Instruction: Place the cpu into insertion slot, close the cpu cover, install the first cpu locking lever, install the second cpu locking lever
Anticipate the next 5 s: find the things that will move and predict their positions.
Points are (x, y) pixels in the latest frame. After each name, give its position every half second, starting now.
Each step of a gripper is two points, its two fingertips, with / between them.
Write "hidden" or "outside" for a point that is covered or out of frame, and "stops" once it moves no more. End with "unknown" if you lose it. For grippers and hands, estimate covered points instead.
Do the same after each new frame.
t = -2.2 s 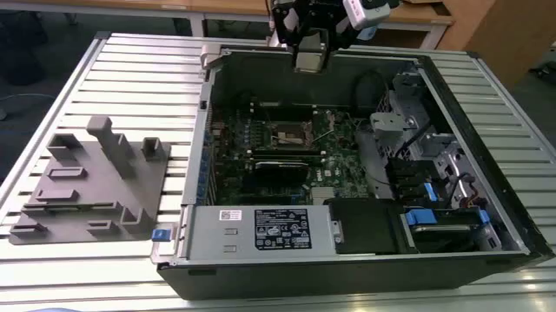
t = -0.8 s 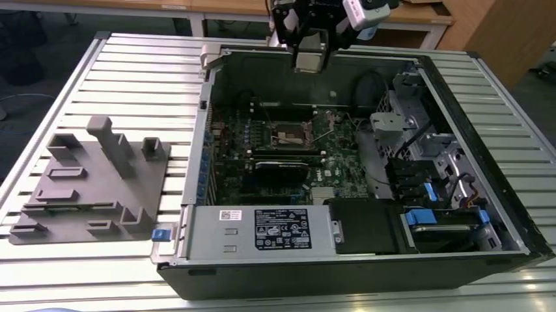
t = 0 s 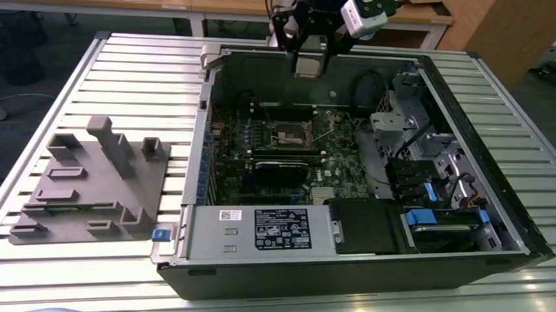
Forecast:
silver CPU chip: (308, 67) (307, 70) (307, 73) (306, 75) (306, 77) (305, 81) (304, 85) (303, 87) stops
gripper: (319, 77)/(295, 75) (320, 79)/(295, 78) (318, 82)/(294, 82) (318, 84)/(294, 83) (318, 86)/(294, 85) (316, 90)/(293, 89) (314, 93)/(291, 93) (313, 96)/(290, 96) stops

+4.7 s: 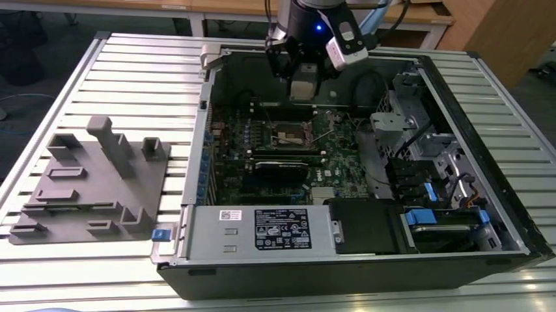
silver CPU chip: (302, 90) (301, 93) (301, 94) (301, 95) (301, 96) (301, 96) (301, 97) (301, 98) (301, 99) stops
gripper: (313, 97)/(290, 97) (312, 100)/(289, 99) (311, 102)/(289, 102) (311, 102)/(289, 102) (311, 103)/(289, 102) (311, 104)/(289, 103) (311, 104)/(289, 104) (311, 105)/(288, 105) (311, 105)/(288, 105) (310, 107)/(288, 106) (310, 110)/(288, 110)

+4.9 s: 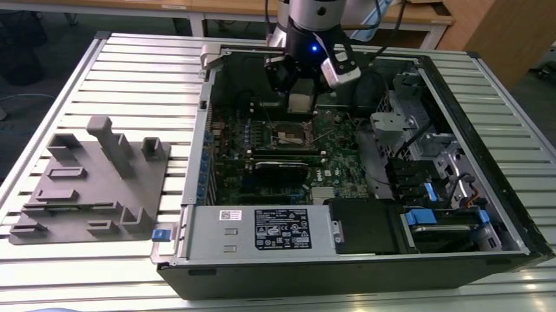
silver CPU chip: (300, 102) (299, 106) (298, 109) (298, 111) (297, 112) (295, 115) stops
gripper: (310, 109)/(288, 109) (309, 113)/(287, 112) (308, 115)/(287, 115) (307, 117)/(286, 116) (306, 118)/(285, 118) (305, 121)/(284, 121) stops

